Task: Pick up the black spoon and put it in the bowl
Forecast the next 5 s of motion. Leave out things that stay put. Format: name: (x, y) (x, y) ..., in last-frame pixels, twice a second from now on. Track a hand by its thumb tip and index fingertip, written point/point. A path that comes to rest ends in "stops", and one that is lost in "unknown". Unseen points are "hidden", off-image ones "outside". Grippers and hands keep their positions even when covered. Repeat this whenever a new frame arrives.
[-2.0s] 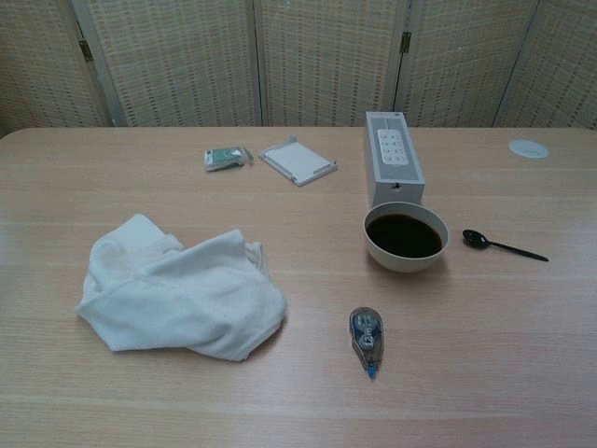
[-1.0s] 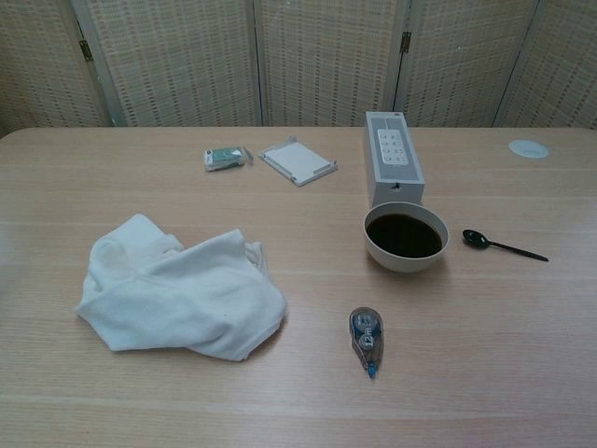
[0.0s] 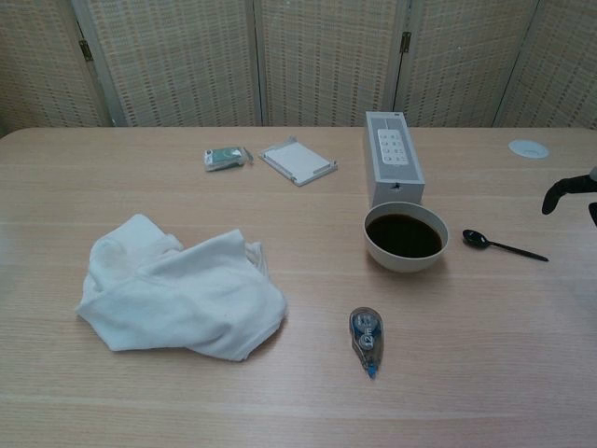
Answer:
black plastic spoon: (502, 245) (502, 245) (499, 243) (483, 240) (474, 266) (484, 274) (484, 274) (484, 274) (489, 273) (501, 270) (507, 269)
five-fingered robot hand: (591, 206)/(546, 212) (534, 219)/(501, 225) (501, 225)/(472, 233) (498, 238)/(470, 245) (540, 253)/(505, 262) (553, 253)/(514, 262) (546, 255)/(509, 263) (537, 262)/(504, 264) (545, 261)/(512, 263) (563, 251)/(529, 256) (572, 233)/(532, 237)

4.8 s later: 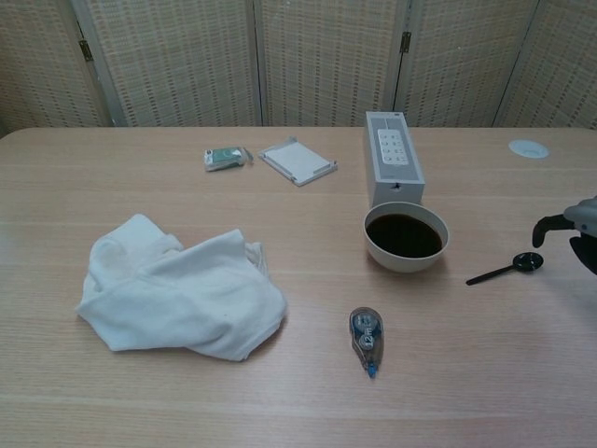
black plastic spoon: (507, 269) (507, 269) (507, 269) (507, 269) (507, 269) (507, 269) (507, 269) (507, 269) (505, 267) (504, 266) (517, 254)
five-fingered robot hand: (573, 241)/(536, 245) (570, 221)/(526, 224) (563, 218)/(518, 207) (548, 271)/(518, 215) (536, 274)/(507, 242) (512, 277)/(493, 256) (497, 278)/(483, 263) (496, 283)/(484, 271) (494, 279)/(485, 271) (492, 276)/(486, 271) (503, 263)/(498, 257)

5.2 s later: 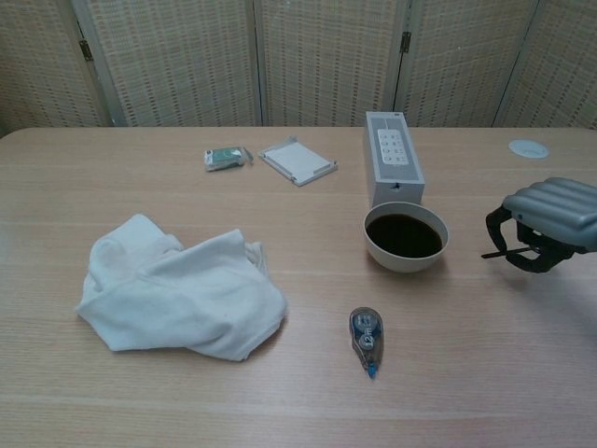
black plastic spoon: (523, 249) (509, 219) (431, 204) (379, 204) (377, 215) (388, 217) (376, 217) (392, 220) (385, 216) (388, 219) (393, 219)
five-fingered robot hand: (508, 257)/(504, 250) (498, 219)/(493, 212) (426, 203)/(422, 197) (375, 199)/(371, 194) (371, 208)/(367, 202) (383, 211)/(379, 206) (369, 212)/(365, 206) (386, 214)/(382, 208) (379, 210)/(375, 205) (382, 213)/(378, 209) (387, 212)/(384, 207)

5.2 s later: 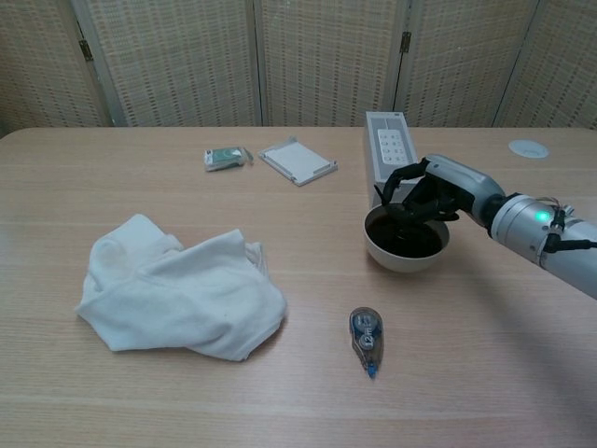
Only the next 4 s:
black plastic spoon: (393, 216) (375, 223) (383, 223) (391, 221) (381, 224) (402, 218) (395, 223) (390, 234) (393, 232)
five-fingered robot hand: (387, 208)/(384, 203) (366, 217)/(362, 212) (374, 216)/(371, 210) (382, 214)/(379, 209) (372, 217)/(368, 212) (396, 210)/(392, 206) (392, 214)/(386, 198) (404, 214)/(393, 176) (420, 203)/(406, 159)

